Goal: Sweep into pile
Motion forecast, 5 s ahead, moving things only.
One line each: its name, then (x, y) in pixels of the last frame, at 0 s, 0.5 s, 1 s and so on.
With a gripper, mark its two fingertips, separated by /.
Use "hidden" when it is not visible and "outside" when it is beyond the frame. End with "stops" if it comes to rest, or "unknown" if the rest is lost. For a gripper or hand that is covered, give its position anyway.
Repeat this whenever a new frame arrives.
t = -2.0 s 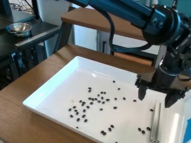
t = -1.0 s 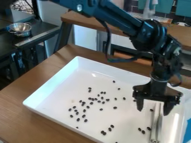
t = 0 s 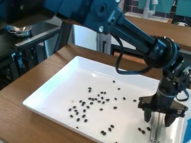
silver metal bar: (156, 122) (151, 121) (130, 116) (109, 110) (80, 106) (64, 103) (93, 102) (135, 117) (128, 131) (111, 127) (94, 122)
black beans: (101, 109) (100, 109) (98, 108) (91, 108) (81, 105) (68, 104) (68, 104) (68, 104) (68, 104) (68, 105) (66, 106)
white tray: (113, 105) (113, 105) (113, 105) (113, 105) (113, 105) (112, 107) (112, 107) (112, 107) (112, 107) (111, 108) (111, 109)
black robot gripper: (147, 122)/(167, 127) (144, 122)/(158, 126) (124, 117)/(136, 120) (103, 110)/(114, 113) (74, 106)/(84, 110) (58, 103)/(69, 107) (87, 103)/(99, 104) (128, 117)/(142, 118) (122, 129)/(135, 131) (105, 127)/(117, 130) (88, 121)/(100, 125)

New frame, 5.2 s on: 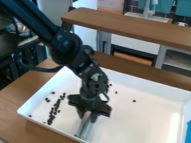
silver metal bar: (87, 119) (74, 112) (86, 102) (106, 107) (96, 118) (88, 118) (73, 113) (72, 103) (88, 88) (121, 93) (135, 102)
black robot gripper: (82, 119)/(93, 123) (68, 112)/(80, 116) (80, 103)/(92, 106) (100, 109)/(112, 111) (91, 118)/(103, 120) (82, 117)/(93, 121) (67, 112)/(79, 116) (66, 102)/(78, 106) (83, 90)/(94, 92) (115, 94)/(127, 95) (129, 103)/(141, 103)

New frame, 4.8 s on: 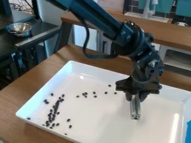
silver metal bar: (135, 100) (136, 103) (129, 100) (112, 95) (95, 90) (77, 99) (67, 104) (79, 93) (113, 88) (118, 94) (103, 96)
black beans: (62, 107) (62, 107) (62, 107) (61, 107) (61, 107) (58, 108) (56, 110) (52, 111) stops
black robot gripper: (129, 101)/(141, 102) (129, 104)/(141, 105) (123, 101)/(135, 101) (107, 97)/(118, 97) (90, 93)/(100, 92) (73, 102)/(83, 100) (62, 106)/(73, 104) (73, 96)/(85, 92) (106, 91)/(118, 86) (112, 98)/(123, 92) (98, 99)/(109, 94)

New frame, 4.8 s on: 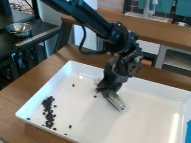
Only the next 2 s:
silver metal bar: (110, 94) (93, 98) (74, 104) (61, 107) (53, 109)
black beans: (51, 111) (50, 112) (49, 113) (48, 114) (47, 114)
black robot gripper: (105, 98)/(115, 92) (88, 100)/(99, 96) (68, 105)/(80, 103) (55, 109)/(67, 106) (47, 110)/(59, 108)

